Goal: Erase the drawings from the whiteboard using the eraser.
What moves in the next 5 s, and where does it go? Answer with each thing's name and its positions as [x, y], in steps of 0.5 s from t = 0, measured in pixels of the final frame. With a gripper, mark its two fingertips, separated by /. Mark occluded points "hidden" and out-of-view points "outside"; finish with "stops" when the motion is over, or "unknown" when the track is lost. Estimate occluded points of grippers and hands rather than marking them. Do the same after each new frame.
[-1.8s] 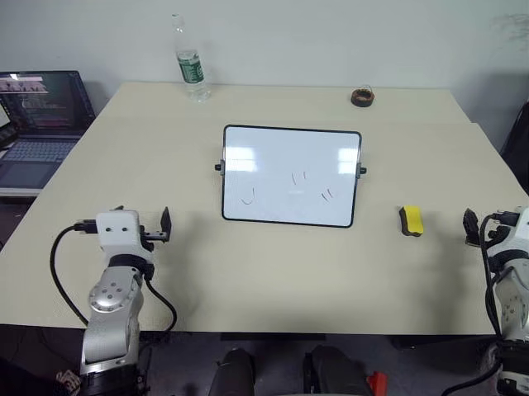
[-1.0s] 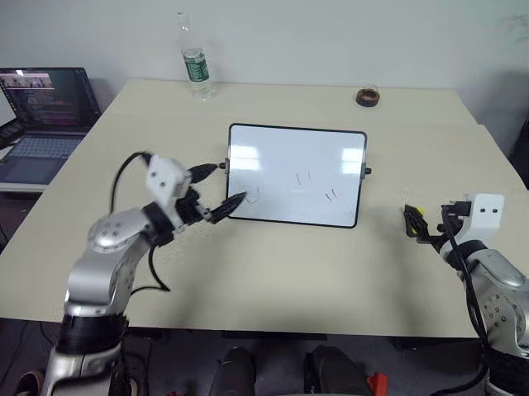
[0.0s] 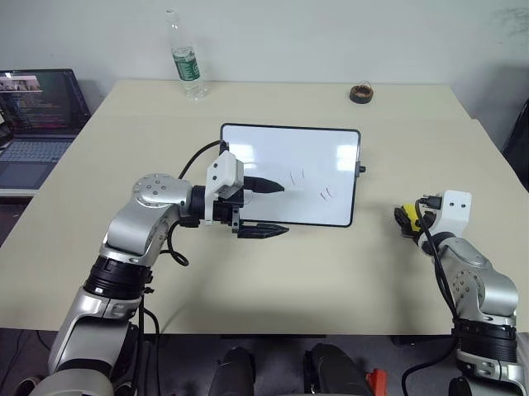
yellow and black eraser: [412, 221] [412, 217] [355, 209] [333, 200] [338, 193] [343, 190] [333, 211] [332, 218] [335, 219] [320, 200] [315, 180]
left gripper: [285, 189]/[289, 229] [268, 200]/[276, 237] [242, 215]/[258, 248] [246, 217]/[263, 250] [253, 214]/[269, 247] [256, 212]/[272, 245] [258, 211]/[274, 245] [230, 206]/[252, 234] [196, 200]/[223, 220] [198, 199]/[226, 220] [203, 199]/[231, 221]
right gripper: [395, 208]/[427, 210] [401, 207]/[420, 206] [339, 205]/[355, 197] [321, 200]/[336, 190] [328, 194]/[342, 184] [332, 190]/[347, 181] [323, 212]/[337, 202] [318, 217]/[333, 208] [314, 216]/[331, 207] [303, 199]/[319, 189] [301, 181]/[317, 171]

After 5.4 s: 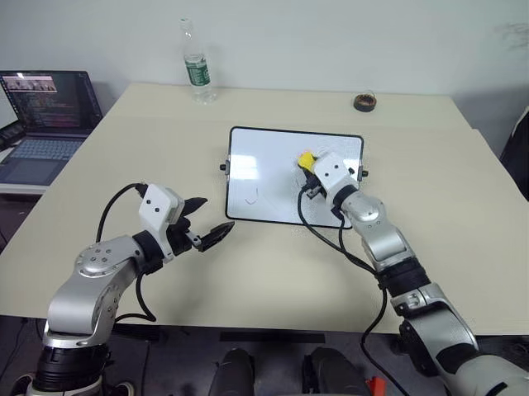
yellow and black eraser: [310, 165] [305, 188] [305, 196] [306, 207] [301, 218] [290, 211] [271, 212] [256, 209] [270, 204] [331, 207] [402, 213]
left gripper: [207, 200]/[235, 222] [208, 201]/[235, 224] [208, 202]/[236, 225] [189, 197]/[219, 216] [170, 200]/[202, 217] [168, 211]/[201, 228] [174, 216]/[204, 236] [180, 218]/[209, 240] [188, 213]/[217, 236] [230, 203]/[253, 231] [307, 193]/[318, 232]
right gripper: [299, 167]/[315, 157] [295, 190]/[310, 179] [295, 198]/[310, 187] [289, 206]/[306, 197] [280, 219]/[297, 207] [271, 214]/[286, 201] [257, 218]/[263, 203] [246, 217]/[247, 201] [260, 212]/[263, 196] [320, 208]/[330, 198] [388, 205]/[407, 203]

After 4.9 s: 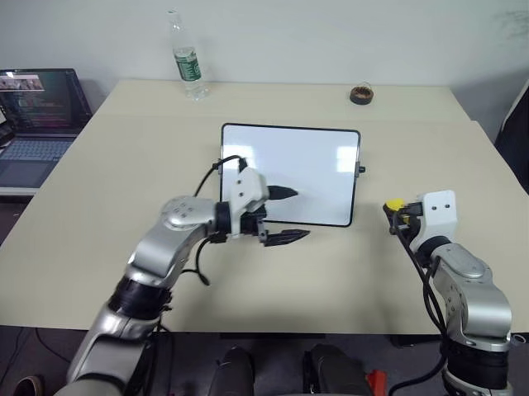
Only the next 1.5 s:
yellow and black eraser: [398, 214] [411, 210] [411, 211] [414, 214]
left gripper: [298, 193]/[311, 232] [334, 192]/[339, 233] [305, 187]/[317, 222] [163, 189]/[203, 195]
right gripper: [384, 206]/[403, 204] [399, 202]/[421, 201] [391, 200]/[427, 198] [389, 212]/[429, 210]

